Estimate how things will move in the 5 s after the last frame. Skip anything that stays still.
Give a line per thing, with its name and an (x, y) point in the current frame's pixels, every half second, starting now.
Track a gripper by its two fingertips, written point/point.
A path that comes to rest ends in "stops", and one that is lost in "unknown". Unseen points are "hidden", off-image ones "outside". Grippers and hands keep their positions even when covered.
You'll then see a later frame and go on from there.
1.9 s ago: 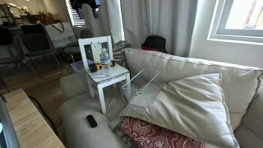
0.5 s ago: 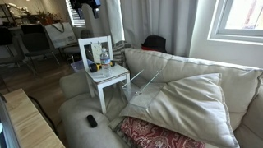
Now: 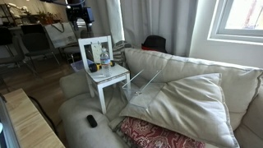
clear plastic water bottle: (106, 63) (106, 63) (106, 63) (106, 63) (106, 63) (106, 63) (106, 63) (106, 63) (106, 63) (107, 63) (113, 62)
gripper: (90, 31)/(78, 31) (94, 42)/(83, 41) (94, 41)/(83, 41) (95, 43)/(84, 42) (102, 50)/(93, 48) (107, 55)/(98, 53) (109, 57)/(100, 54) (109, 58)/(100, 55) (109, 60)/(101, 57) (109, 59)/(104, 58) (117, 58)/(112, 57)

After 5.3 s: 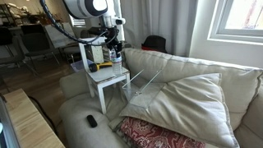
clear plastic water bottle: (116, 61) (111, 72) (112, 77) (113, 80) (112, 83) (113, 88) (117, 91) (121, 98) hidden hidden hidden
gripper: (118, 57)/(114, 56) (113, 67)/(109, 65) (115, 75)/(111, 72) (115, 77)/(111, 74) (114, 79)/(110, 76) (115, 84)/(111, 81) (118, 87)/(114, 83) (121, 85)/(114, 79) (123, 81)/(116, 76) (127, 75)/(122, 69) (130, 79)/(128, 72)

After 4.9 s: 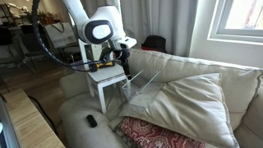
transparent rectangular container: (143, 88) (143, 88) (143, 88) (143, 88) (143, 88) (144, 87) (143, 84) (142, 79) (140, 75) (132, 69) (124, 65)
gripper: (130, 79)/(128, 71) (130, 79)/(128, 72) (130, 85)/(130, 77) (129, 90)/(130, 81) (130, 95)/(133, 86) (133, 96)/(135, 92) (135, 95)/(136, 94) (136, 92)/(136, 92) (132, 82)/(132, 82) (121, 72)/(121, 72) (112, 68)/(112, 67)

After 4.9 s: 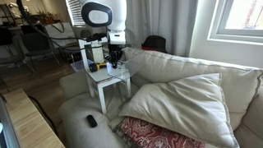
transparent rectangular container: (125, 65) (121, 65) (119, 65) (116, 64) (113, 64) (112, 64) stops
gripper: (115, 68)/(115, 68) (111, 69)/(111, 68) (109, 69)/(110, 69) (104, 68)/(104, 68) (99, 68)/(100, 68) (96, 68)/(97, 68) (95, 69)/(96, 69) (94, 70)/(95, 70) (92, 69)/(98, 67) (94, 62)/(106, 58) (97, 49)/(108, 43)

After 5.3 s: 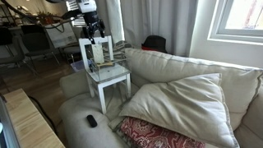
gripper: (94, 44)/(103, 38) (93, 44)/(100, 38) (84, 45)/(87, 39) (87, 49)/(88, 43) (88, 52)/(90, 46) (88, 58)/(91, 52) (87, 61)/(89, 55) (88, 64)/(89, 58) (89, 64)/(89, 58) (91, 64)/(90, 59) (92, 66)/(92, 61)

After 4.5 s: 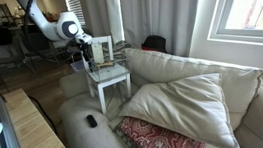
gripper: (91, 64)/(90, 59) (92, 66)/(92, 61) (92, 66)/(91, 61) (89, 64)/(89, 58) (90, 64)/(89, 59) (90, 64)/(89, 59) (94, 63)/(93, 58) (96, 63)/(95, 59) (97, 66)/(95, 62) (98, 68)/(97, 64) (99, 66)/(97, 63)

